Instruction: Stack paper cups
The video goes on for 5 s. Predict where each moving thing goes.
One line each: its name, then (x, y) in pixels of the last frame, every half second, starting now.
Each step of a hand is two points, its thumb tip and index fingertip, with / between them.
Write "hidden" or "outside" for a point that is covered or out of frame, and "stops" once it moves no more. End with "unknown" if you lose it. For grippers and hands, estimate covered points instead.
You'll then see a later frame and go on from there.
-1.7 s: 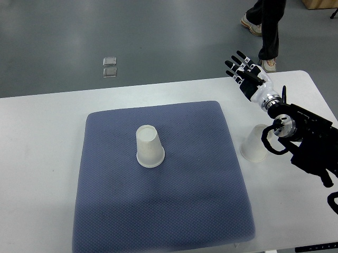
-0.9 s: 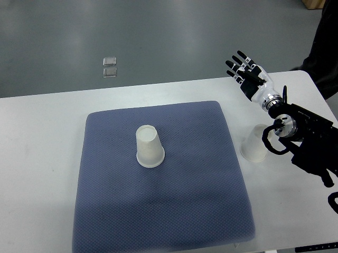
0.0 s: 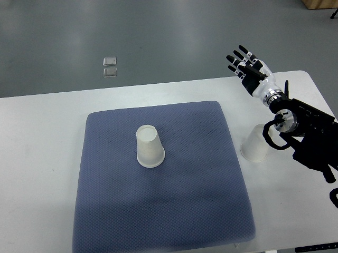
white paper cup: (257, 144) (257, 144) (257, 144) (257, 144) (257, 144) (257, 144) (257, 144) (257, 145) (256, 139) (247, 121) (211, 99)
five-fingered robot hand: (238, 66)/(239, 46) (240, 44)/(250, 20) (248, 83)/(238, 45) (266, 133)/(235, 105) (267, 146)/(233, 125) (266, 149)/(234, 130) (267, 151)/(235, 132) (261, 151)/(238, 138) (257, 142)/(244, 137) (248, 125)/(234, 120) (212, 103)/(197, 99)

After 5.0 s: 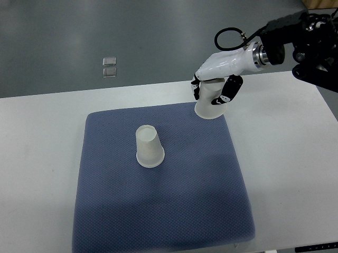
white paper cup: (211, 99) (181, 109) (150, 120) (143, 122) (142, 122) (145, 123) (150, 127) (150, 137) (149, 142) stops
five-fingered robot hand: (212, 103)/(197, 99) (181, 113)/(166, 110) (151, 124)/(135, 122) (144, 126)/(128, 124) (143, 126)/(127, 123) (146, 127)/(130, 124) (150, 131)/(135, 128) (155, 139)/(127, 129) (153, 107)/(122, 81) (149, 67)/(125, 29) (183, 62)/(170, 31)

